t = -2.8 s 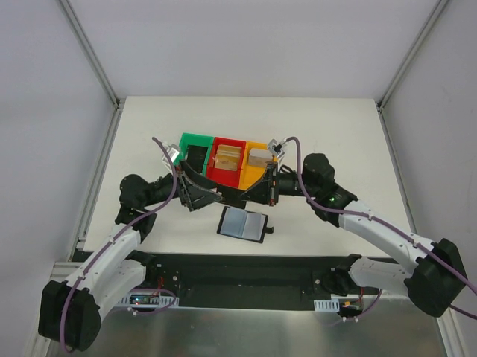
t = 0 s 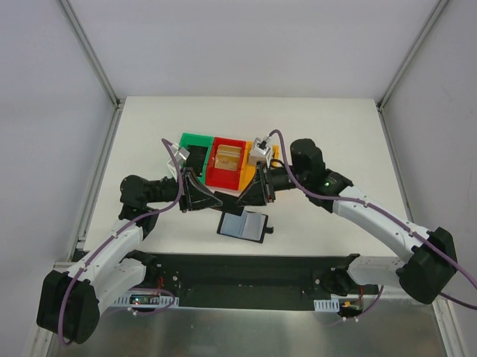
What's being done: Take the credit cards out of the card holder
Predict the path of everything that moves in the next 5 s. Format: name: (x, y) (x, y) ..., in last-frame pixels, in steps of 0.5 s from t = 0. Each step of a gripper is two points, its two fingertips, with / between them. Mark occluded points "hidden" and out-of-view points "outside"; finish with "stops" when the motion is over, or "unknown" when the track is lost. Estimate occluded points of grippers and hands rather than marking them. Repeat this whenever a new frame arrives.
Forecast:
black credit card: (229, 203) (229, 200) (227, 165) (207, 157) (191, 159) (191, 162) (189, 162) (190, 164) (191, 165) (195, 161) (195, 161)
robot's left gripper: (222, 200)/(222, 201) (222, 194)/(220, 210) (189, 183)/(204, 196) (172, 192)/(192, 198) (165, 197)/(186, 201) (165, 199)/(185, 203) stops
robot's right gripper: (236, 203)/(237, 201) (237, 200)/(237, 200) (235, 165)/(235, 165) (216, 158)/(216, 158) (197, 160)/(197, 160) (196, 162)/(196, 162) (195, 162)/(195, 162) (195, 164)/(195, 164) (196, 164)/(196, 164) (196, 164)/(197, 164) (201, 159)/(206, 152)

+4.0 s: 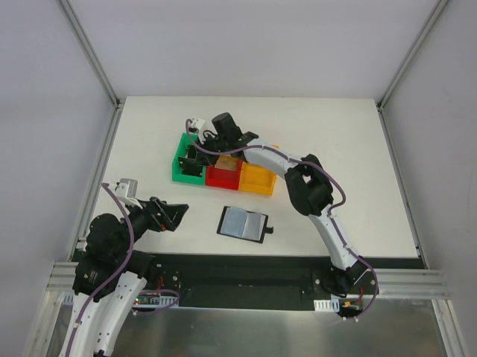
robot's left gripper: (166, 200)/(187, 203) (167, 201)/(187, 204) (167, 201)/(187, 203) (179, 206)/(195, 199) (197, 221)/(218, 217) (210, 221)/(228, 218) (225, 222)/(234, 221) (228, 221)/(235, 221) (226, 223)/(236, 222) (232, 223)/(242, 223) (242, 226)/(251, 227)
robot's right gripper: (196, 164)/(196, 164) (196, 164)/(197, 164) (201, 159)/(205, 154) (234, 154)/(256, 141) (268, 211)/(290, 201) (260, 220)/(274, 214) (252, 228)/(257, 225) (255, 232)/(258, 230) (256, 232)/(258, 231) (256, 232)/(258, 231) (258, 231)/(263, 229)

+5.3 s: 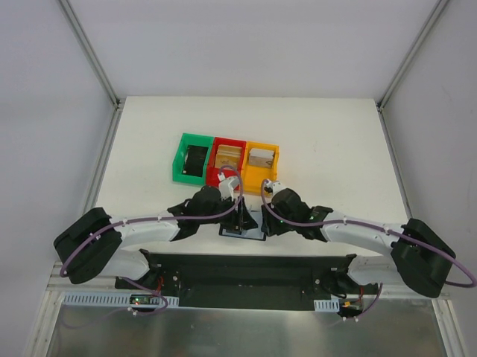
robot's left gripper: (249, 223)/(258, 225) (257, 224)/(267, 226) (227, 210)/(235, 211) (224, 221)/(226, 221) (229, 227)/(230, 227) (228, 223)/(230, 223) (234, 223)/(235, 223) stops
robot's right gripper: (263, 229)/(270, 226) (276, 221)/(285, 219) (256, 222)/(264, 218) (241, 227)/(248, 225) (242, 223)/(247, 223) (246, 223)/(252, 223) (244, 222)/(252, 222) (243, 222)/(251, 221) (240, 218)/(247, 219) stops

